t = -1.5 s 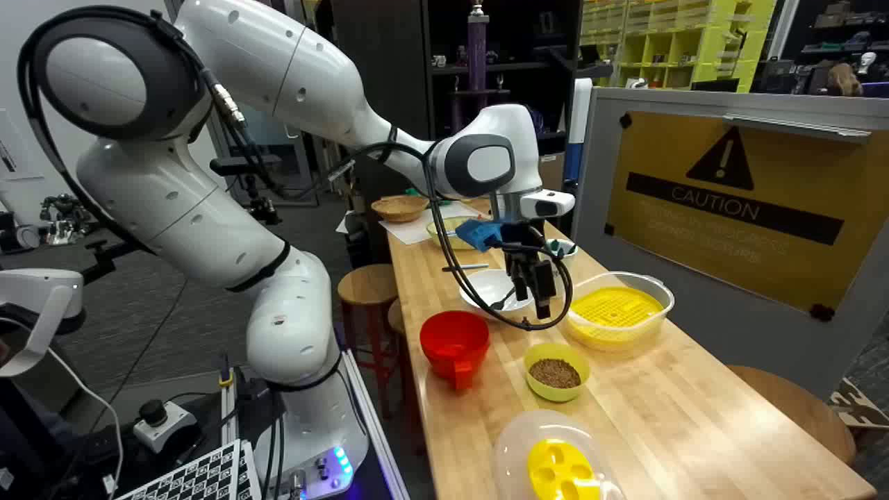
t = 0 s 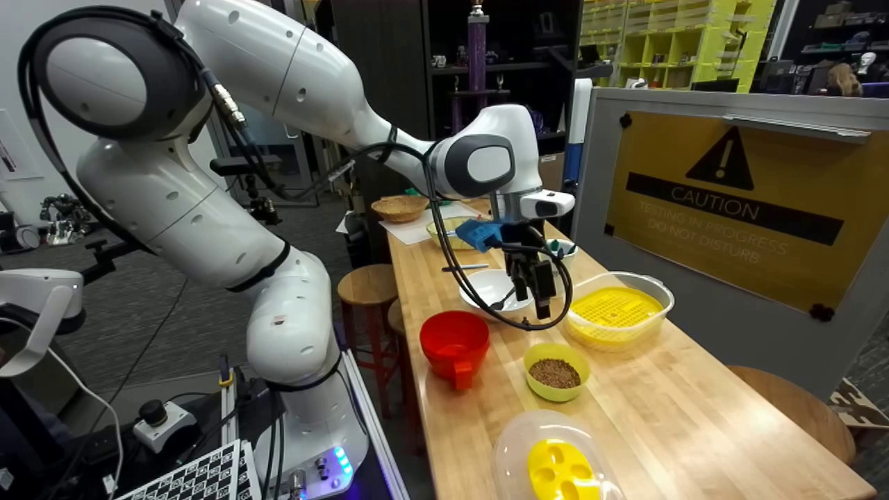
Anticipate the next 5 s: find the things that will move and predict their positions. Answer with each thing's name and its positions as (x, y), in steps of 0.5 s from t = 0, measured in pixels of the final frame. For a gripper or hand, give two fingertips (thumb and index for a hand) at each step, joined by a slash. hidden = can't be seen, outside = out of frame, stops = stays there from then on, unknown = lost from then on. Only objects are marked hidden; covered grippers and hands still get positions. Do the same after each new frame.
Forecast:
gripper: (544, 317)/(523, 300) (544, 317)/(523, 300) (539, 310)/(518, 295) (533, 292)/(511, 278) (537, 292)/(516, 278) (543, 284)/(522, 267) (550, 288)/(531, 268) (557, 307)/(543, 284) (565, 316)/(554, 292) (533, 324)/(532, 302) (491, 303)/(499, 286)

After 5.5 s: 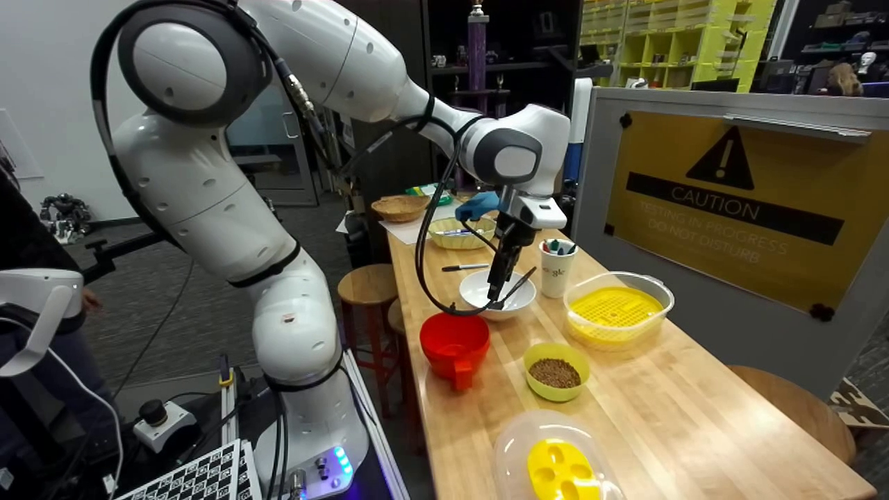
gripper: (493, 299)/(504, 281) (502, 311)/(515, 292) (524, 315)/(538, 295) (533, 327)/(551, 308) (535, 338)/(556, 320) (540, 341)/(562, 324) (549, 343)/(571, 326) (556, 345)/(579, 329) (549, 348)/(574, 332) (558, 358)/(581, 342) (557, 353)/(578, 336)

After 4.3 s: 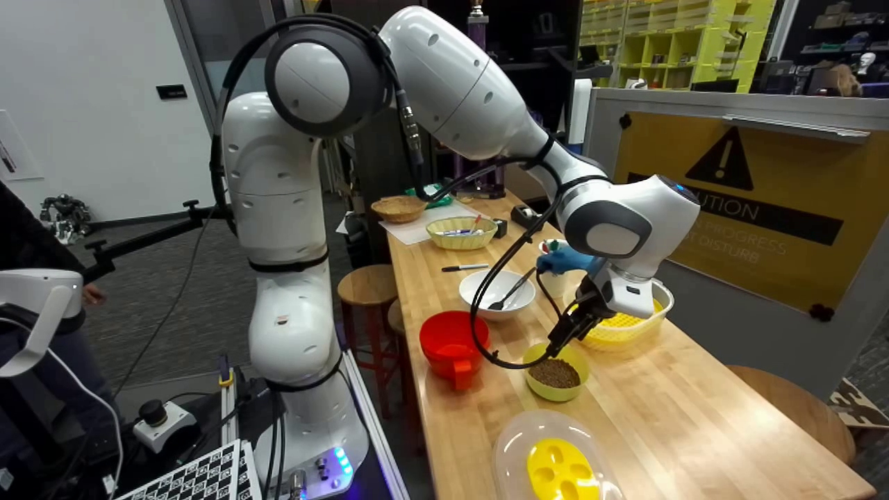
gripper: (552, 354)/(576, 338) (562, 358)/(583, 340) (546, 347)/(566, 330) (541, 348)/(560, 331) (536, 349)/(555, 332) (535, 347)/(554, 331) (538, 352)/(555, 333) (541, 356)/(557, 336) (543, 356)/(553, 343) (548, 351)/(549, 349) (551, 349)/(552, 348)

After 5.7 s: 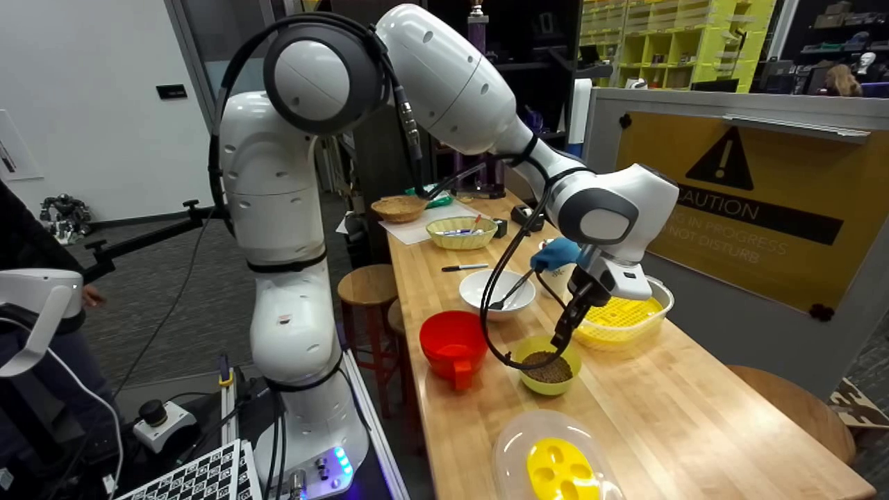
small green bowl with brown grains: (546, 365) (547, 356) (542, 334) (534, 313) (525, 295) (515, 284) (505, 272) (497, 263) (489, 256) stops
gripper: (556, 345)/(556, 344) (555, 336)/(555, 336) (548, 315)/(548, 314) (539, 294)/(540, 294) (526, 279)/(526, 279) (513, 269)/(513, 268) (503, 259)/(503, 258) (493, 252)/(493, 251) (485, 244)/(485, 244) stops

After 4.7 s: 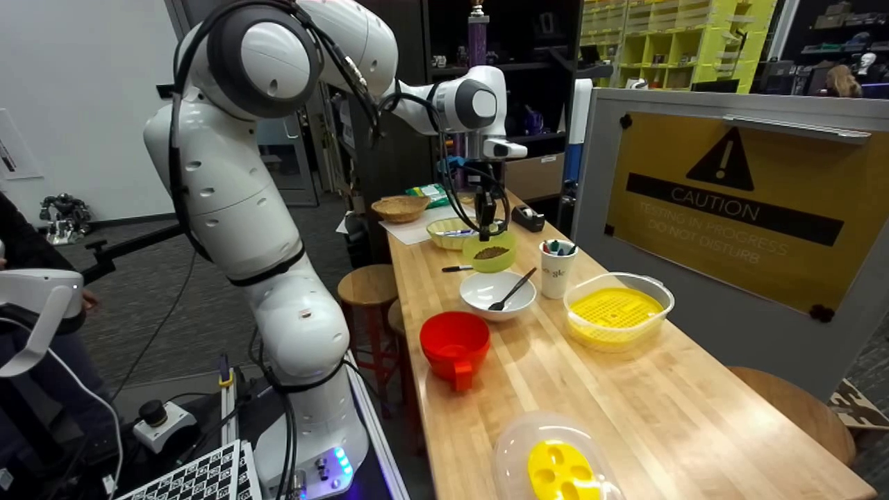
small green bowl with brown grains: (489, 251) (496, 250) (503, 249) (507, 249) (510, 250) (513, 251) (514, 249) (516, 249) (518, 250) (520, 251) (525, 250)
person's hand: (99, 300)/(99, 307) (101, 297)/(101, 304) (103, 294)/(103, 301) (104, 292)/(104, 299) (105, 291)/(103, 297) stops
gripper: (484, 240)/(484, 240) (492, 240)/(492, 240) (500, 236)/(500, 236) (501, 239)/(501, 239) (504, 242)/(504, 242) (511, 240)/(511, 240) (513, 234)/(513, 234) (514, 234)/(514, 233) (520, 235)/(520, 234) stops

